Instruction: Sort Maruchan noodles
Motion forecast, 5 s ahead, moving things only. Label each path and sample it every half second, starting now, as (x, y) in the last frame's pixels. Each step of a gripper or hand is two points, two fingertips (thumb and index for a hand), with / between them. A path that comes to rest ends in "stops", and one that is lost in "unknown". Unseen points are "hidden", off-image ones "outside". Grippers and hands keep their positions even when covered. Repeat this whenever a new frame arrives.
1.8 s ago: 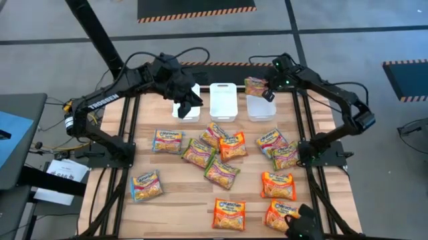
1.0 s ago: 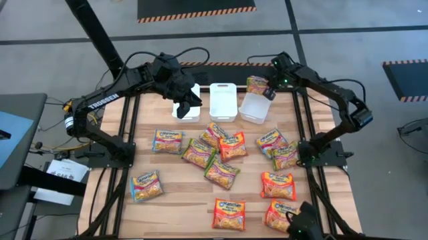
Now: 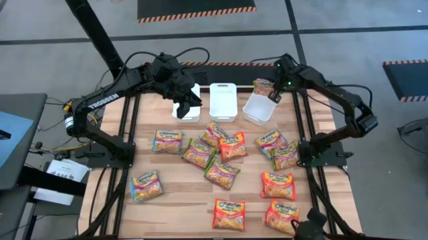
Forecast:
robot's right gripper: (274, 86)/(274, 85) (269, 87)/(270, 87) (268, 91)/(269, 90) (267, 95)/(272, 89) (267, 89)/(272, 82) (271, 97)/(276, 90) (260, 110)/(265, 104) (250, 121)/(254, 115) (247, 126)/(252, 120) (250, 129)/(255, 124) (260, 126)/(265, 121)

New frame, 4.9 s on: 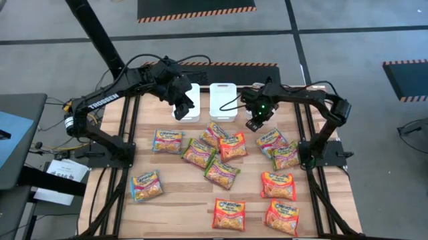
robot's left gripper: (193, 103)/(194, 106) (193, 103)/(194, 106) (193, 103)/(194, 106) (191, 106)/(192, 108) (176, 107)/(177, 110) (163, 111)/(164, 114) (156, 110)/(157, 113) (162, 121)/(163, 123) (169, 125)/(170, 127) (171, 127)/(172, 130) (171, 127)/(172, 130)
robot's right gripper: (258, 126)/(263, 120) (266, 124)/(271, 119) (263, 131)/(267, 124) (246, 125)/(249, 119) (246, 118)/(248, 111) (241, 125)/(240, 116) (235, 131)/(233, 123) (231, 137)/(229, 129) (228, 141)/(227, 134) (228, 142)/(227, 135) (228, 146)/(227, 139)

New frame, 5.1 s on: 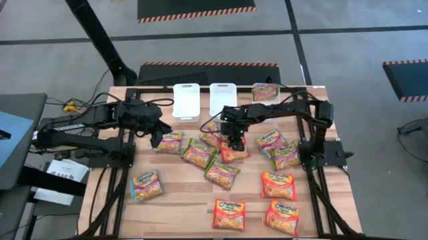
orange noodle packet: (233, 149) (234, 149) (233, 150) (228, 138) (225, 119) (223, 97) (221, 76) (220, 85) (222, 88) stops
robot's left gripper: (171, 127)/(172, 130) (171, 128)/(172, 130) (171, 127)/(172, 130) (169, 129)/(170, 131) (168, 124)/(169, 126) (169, 109)/(170, 112) (166, 91)/(168, 93) (163, 88)/(166, 90) stops
robot's right gripper: (228, 146)/(228, 140) (228, 145)/(228, 145) (228, 145)/(228, 145) (224, 134)/(224, 134) (218, 103)/(218, 103) (222, 70)/(222, 69) (221, 69)/(221, 69) (218, 79)/(219, 79) (222, 84)/(222, 83) (223, 82)/(223, 81) (222, 84)/(223, 80)

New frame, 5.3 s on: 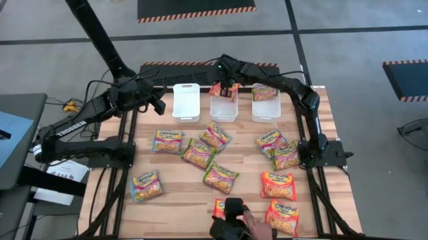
human hand: (241, 225)/(246, 211) (232, 231)/(237, 223) (233, 231)/(237, 220) (234, 231)/(238, 220) (232, 231)/(237, 223) outside outside outside outside outside outside
robot's left gripper: (163, 88)/(165, 90) (163, 88)/(165, 90) (163, 89)/(165, 91) (163, 89)/(165, 91) (163, 89)/(165, 91) (161, 95)/(163, 97) (162, 108)/(164, 110) (159, 129)/(160, 130) (151, 145)/(152, 147) (148, 159)/(150, 162) (148, 169)/(150, 172)
robot's right gripper: (222, 81)/(223, 76) (214, 89)/(214, 84) (213, 94)/(214, 90) (218, 96)/(219, 92) (215, 96)/(216, 92) (215, 91)/(217, 86) (220, 98)/(222, 94) (223, 111)/(225, 106) (224, 122)/(225, 117) stops

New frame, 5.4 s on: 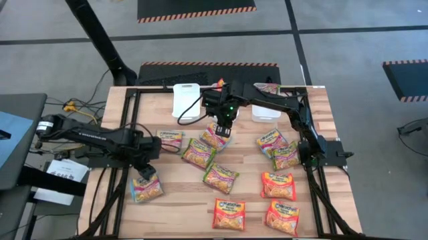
blue noodle packet: (146, 187) (151, 191) (158, 191) (162, 188) (166, 179) (167, 175) (167, 176) (170, 174) (174, 171) (177, 169) (178, 166)
robot's left gripper: (147, 177)/(149, 180) (149, 180)/(151, 182) (159, 181)/(159, 181) (166, 177)/(166, 177) (169, 168)/(169, 168) (171, 163)/(171, 163) (170, 165)/(171, 167) (169, 166)/(171, 169) (170, 170)/(170, 170) (178, 161)/(178, 161) (184, 149)/(184, 149)
robot's right gripper: (223, 126)/(225, 121) (223, 126)/(224, 121) (221, 125)/(222, 120) (221, 125)/(222, 121) (221, 123)/(222, 119) (220, 120)/(221, 115) (220, 120)/(221, 116) (220, 119)/(221, 115) (220, 117)/(222, 113) (222, 113)/(223, 109) (229, 107)/(231, 103)

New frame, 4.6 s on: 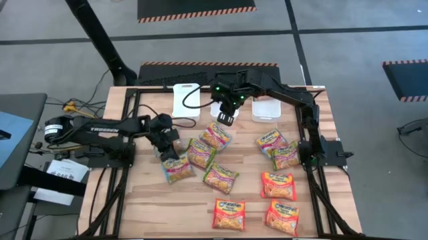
robot's left gripper: (179, 158)/(179, 158) (184, 149)/(184, 149) (184, 152)/(184, 152) (184, 151)/(184, 151) (187, 139)/(187, 140) (185, 117)/(185, 118) (173, 100)/(173, 101) (156, 100)/(156, 101) (150, 102)/(150, 104) stops
robot's right gripper: (223, 112)/(224, 108) (230, 108)/(232, 104) (226, 116)/(227, 110) (209, 128)/(210, 120) (201, 138)/(202, 129) (197, 139)/(198, 131) (184, 136)/(186, 126) (180, 145)/(182, 136) (181, 151)/(182, 142) (184, 156)/(186, 148) (185, 155)/(186, 151)

